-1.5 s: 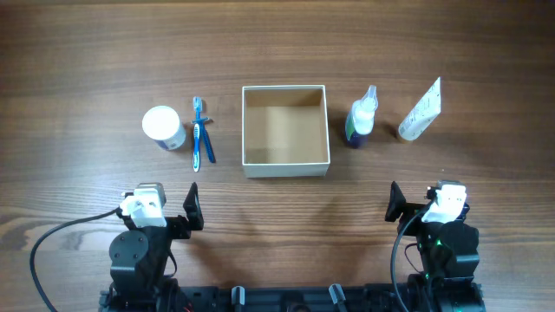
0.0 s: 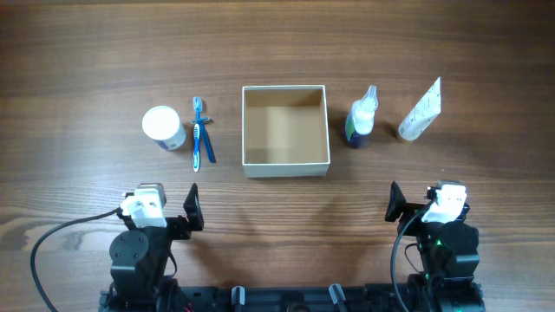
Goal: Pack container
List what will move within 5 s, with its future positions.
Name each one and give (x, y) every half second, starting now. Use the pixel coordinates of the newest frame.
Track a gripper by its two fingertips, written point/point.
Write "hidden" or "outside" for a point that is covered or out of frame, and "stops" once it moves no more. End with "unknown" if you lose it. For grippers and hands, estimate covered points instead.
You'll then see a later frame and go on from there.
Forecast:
blue pump bottle: (360, 119) (360, 119) (360, 119) (360, 119) (360, 119) (364, 101) (369, 84) (306, 113) (312, 114) stops
robot's right gripper: (393, 188)/(437, 191) (387, 169)/(423, 170) (407, 122)/(457, 128) (355, 99)/(400, 107) (342, 113)/(381, 118) (360, 115)/(377, 117) (373, 87)/(393, 86) (304, 101)/(320, 98) (298, 92)/(334, 87) (441, 75)/(483, 94) (434, 104)/(442, 108)

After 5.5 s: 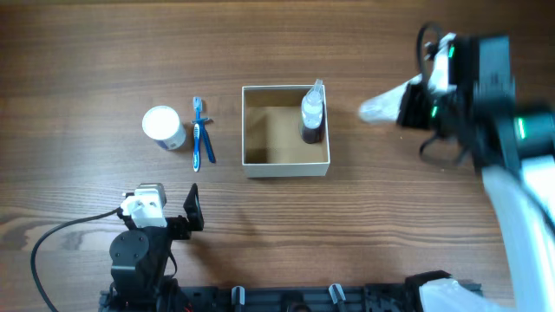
white tube: (392, 101) (317, 127) (317, 139) stops
white round jar: (164, 127) (164, 127) (164, 127) (164, 127) (164, 127) (164, 127) (164, 127) (173, 127) (216, 123) (259, 119) (277, 118)
robot's left gripper: (147, 187)/(193, 186) (147, 187)/(193, 186) (147, 187)/(193, 186) (147, 187)/(193, 186) (153, 186)/(197, 185) (128, 132)/(177, 117) (143, 127)/(183, 115) (145, 128)/(180, 117) (149, 115)/(180, 104) (254, 96)/(288, 102) (259, 110)/(296, 115)
robot's right gripper: (404, 107)/(405, 107) (328, 113)/(329, 113) (322, 123)/(330, 122) (377, 86)/(427, 99) (436, 96)/(480, 124) stops

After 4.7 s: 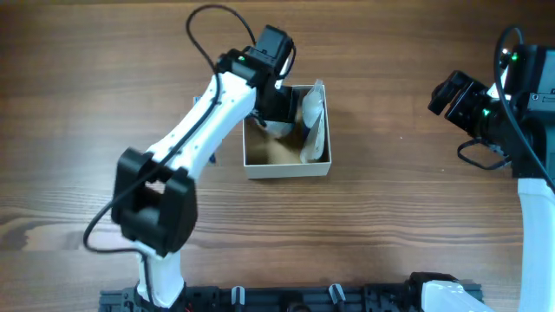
blue and white toothbrush: hidden hidden (197, 134) (197, 134) (189, 133) (213, 107) (235, 116) (251, 131) stops
blue razor: (206, 140) (206, 140) (206, 140) (206, 140) (207, 139) (207, 139) (207, 139) (207, 139) (207, 139) (206, 135) (221, 118)
robot's left gripper: (261, 108)/(293, 114) (244, 94)/(288, 97) (165, 123)/(199, 116) (181, 140)/(202, 137) (189, 140)/(190, 139) (195, 106)/(196, 106) (262, 127)/(265, 127) (225, 118)/(256, 116) (188, 140)/(212, 139) (203, 141)/(203, 141) (238, 107)/(239, 108)

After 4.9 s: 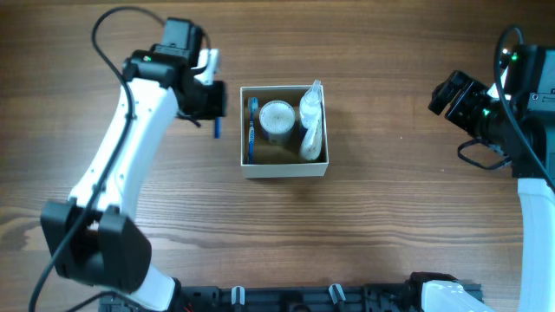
blue razor: (217, 114) (240, 130) (262, 145) (271, 152) stops
robot's left gripper: (216, 111)/(217, 111) (248, 120)/(264, 121) (122, 96)/(169, 79) (100, 103)/(146, 81) (100, 103)/(146, 81) (100, 103)/(146, 81) (100, 103)/(146, 81) (100, 103)/(146, 81) (101, 103)/(157, 86) (134, 189)/(177, 176) (145, 195)/(186, 185)
robot's right gripper: (437, 96)/(481, 124) (437, 96)/(481, 124) (437, 96)/(481, 124) (437, 96)/(481, 124) (463, 86)/(514, 111) (407, 188)/(455, 190) (391, 189)/(434, 191) stops

